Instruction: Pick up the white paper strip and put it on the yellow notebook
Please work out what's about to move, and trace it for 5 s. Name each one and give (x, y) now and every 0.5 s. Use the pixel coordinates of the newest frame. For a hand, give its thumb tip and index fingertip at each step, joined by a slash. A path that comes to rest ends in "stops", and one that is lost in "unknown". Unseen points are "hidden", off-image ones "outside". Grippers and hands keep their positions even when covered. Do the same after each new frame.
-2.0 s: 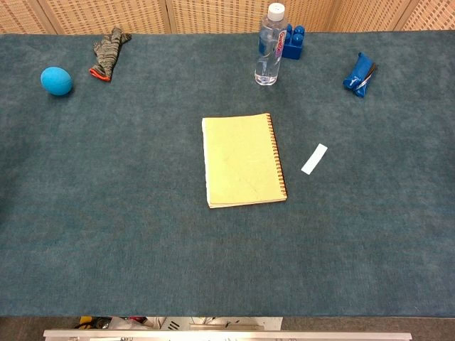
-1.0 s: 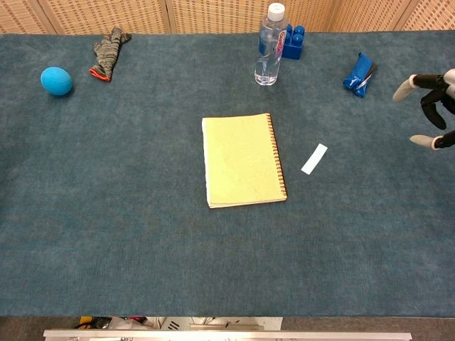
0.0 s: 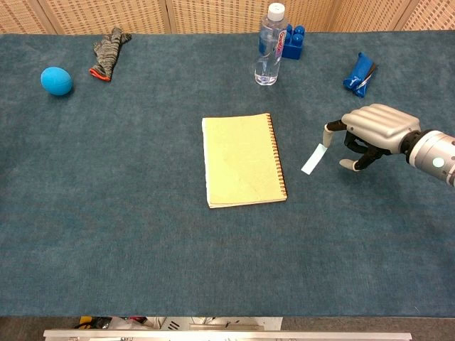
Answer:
white paper strip: (314, 159) (316, 159) (319, 158) (320, 159) (321, 156) (321, 155) (322, 152) (321, 148) (318, 143) (316, 139) (316, 138)
five-fingered robot hand: (341, 163)/(326, 146) (332, 162)/(319, 146) (326, 162)/(313, 146) (326, 166)/(313, 146) (329, 164)/(317, 142) (334, 165)/(322, 141) (332, 166)/(319, 141) (327, 161)/(316, 138) (320, 151)/(313, 137) (316, 144)/(314, 134) (313, 141)/(315, 135)

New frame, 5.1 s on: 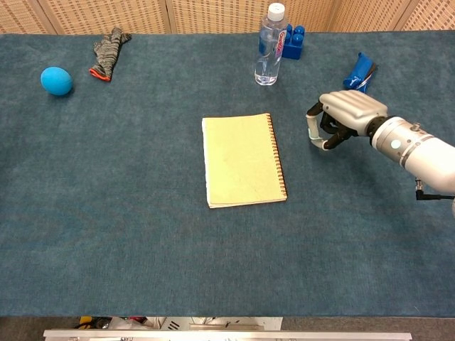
white paper strip: (316, 138) (274, 138) (255, 164) stops
five-fingered robot hand: (312, 141)/(315, 136) (269, 140)/(272, 136) (251, 166)/(253, 161) (251, 167)/(252, 163) (251, 167)/(247, 159) (254, 167)/(250, 159) (255, 168)/(250, 160) (262, 157)/(254, 141) (264, 143)/(259, 136) (261, 132)/(261, 146) (257, 139)/(258, 156)

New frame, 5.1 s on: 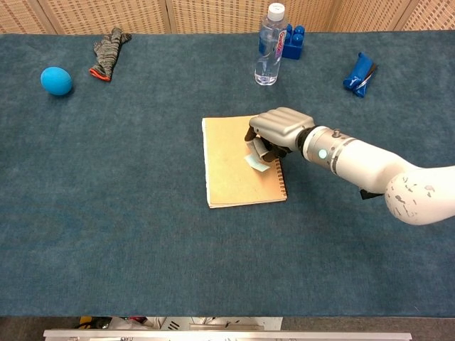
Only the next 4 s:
five-fingered robot hand: (256, 141)/(257, 158) (254, 143)/(252, 160) (254, 144)/(252, 162) (255, 143)/(253, 161) (255, 144)/(253, 161) (254, 142)/(252, 160) (255, 137)/(253, 154) (296, 111)/(290, 118) (354, 82)/(346, 77)

